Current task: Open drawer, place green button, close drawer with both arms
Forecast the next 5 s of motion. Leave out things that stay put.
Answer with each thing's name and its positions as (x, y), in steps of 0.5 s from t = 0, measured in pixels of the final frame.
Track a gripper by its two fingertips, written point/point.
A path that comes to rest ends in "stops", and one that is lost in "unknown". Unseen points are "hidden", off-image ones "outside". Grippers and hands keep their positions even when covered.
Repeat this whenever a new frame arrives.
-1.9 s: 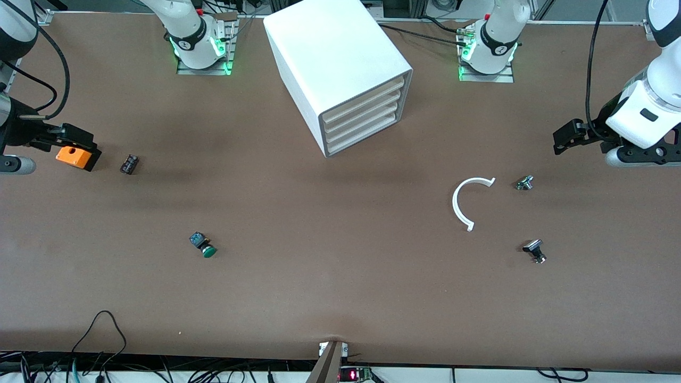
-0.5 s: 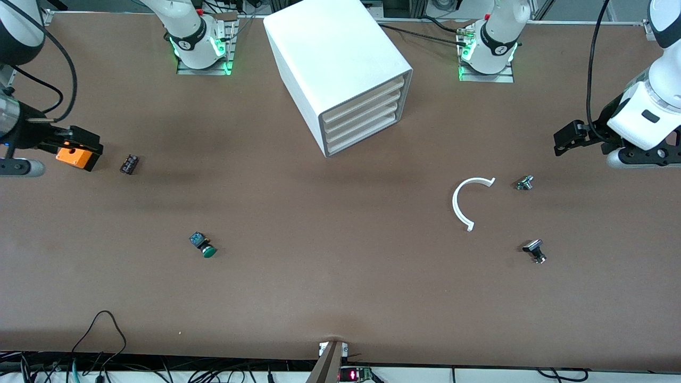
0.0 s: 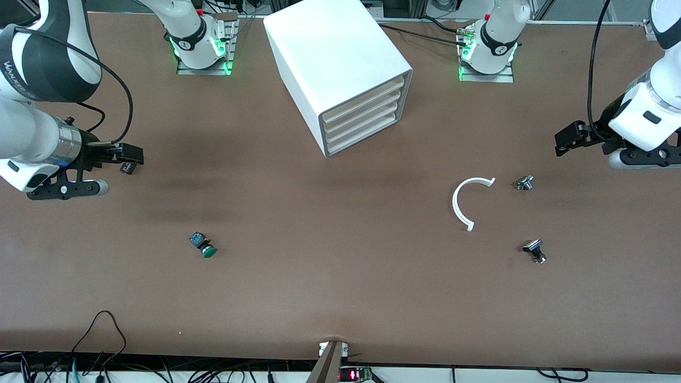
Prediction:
green push button: (203, 245) (203, 245) (203, 245) (203, 245) (203, 245) (203, 245) (203, 245) (204, 246) (205, 249) (207, 252) (218, 249)
white drawer: (345, 95) (345, 95) (345, 95) (345, 95) (345, 95) (345, 95) (345, 95) (345, 95) (345, 95) (347, 98) (360, 119)
robot's left gripper: (559, 152)/(602, 150) (557, 148)/(600, 146) (530, 151)/(570, 151) (488, 159)/(516, 162) (435, 152)/(452, 161) (399, 135)/(412, 145) (375, 121)/(387, 131) (365, 117)/(376, 125) (366, 117)/(373, 122) (368, 120)/(372, 122) (394, 157)/(397, 159)
robot's right gripper: (102, 164)/(140, 161) (134, 186)/(167, 179) (162, 212)/(190, 198) (174, 227)/(197, 208) (177, 240)/(200, 220) (185, 241)/(208, 222) (192, 240)/(215, 222) (196, 240)/(211, 229) (200, 240)/(210, 232) (196, 246)/(207, 237) (185, 245)/(195, 235)

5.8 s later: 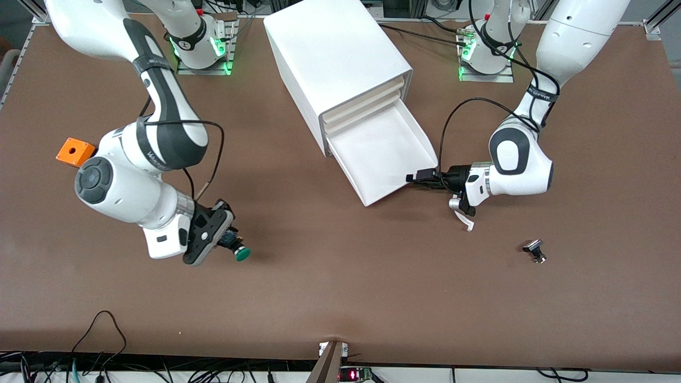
green push button: (235, 246) (296, 216) (336, 185) (360, 156) (370, 141) (377, 143) (378, 146) (380, 149) (381, 153) stops
robot's left gripper: (407, 180)/(414, 184) (454, 183)/(472, 199) (533, 153)/(566, 175) (582, 128)/(628, 144) (581, 129)/(627, 140) stops
robot's right gripper: (225, 243)/(234, 231) (283, 218)/(289, 204) (319, 192)/(321, 177) (348, 161)/(346, 147) (358, 151)/(353, 139) (367, 156)/(361, 145) (369, 161)/(363, 151) (374, 162)/(368, 152) (375, 161)/(369, 152) (381, 166)/(368, 146) (381, 171)/(371, 146)

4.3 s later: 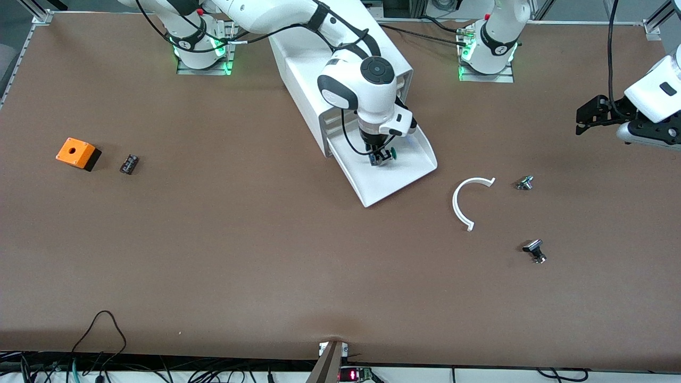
robot's left gripper: (579, 131)/(624, 140) (579, 131)/(624, 139) (579, 131)/(624, 139) (577, 135)/(622, 144) (563, 160)/(603, 169) (545, 171)/(581, 178) (493, 191)/(525, 189) (450, 210)/(479, 205) (413, 210)/(438, 201) (408, 203)/(431, 192) (394, 183)/(417, 174)
robot's right gripper: (377, 163)/(369, 150) (384, 167)/(372, 144) (357, 182)/(352, 154) (302, 205)/(312, 172) (266, 217)/(290, 188) (255, 199)/(289, 186) (182, 204)/(220, 201) (116, 194)/(155, 195) (50, 159)/(94, 160) (51, 150)/(92, 150) (60, 142)/(100, 142)

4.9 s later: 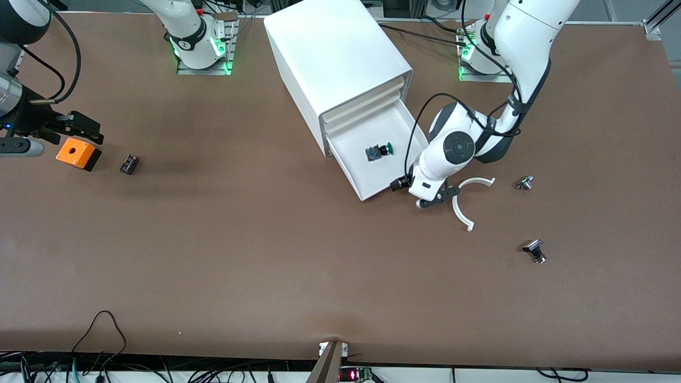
green push button: (379, 151) (362, 126) hidden hidden hidden hidden hidden hidden hidden hidden hidden
white drawer: (376, 145) (358, 117) (347, 98) stops
robot's left gripper: (396, 187)/(419, 177) (376, 159)/(401, 150) (373, 136)/(399, 129) (371, 140)/(397, 134) (402, 184)/(430, 179) (469, 165)/(504, 168) (562, 124)/(606, 135) (564, 120)/(609, 131) (562, 118)/(607, 126) stops

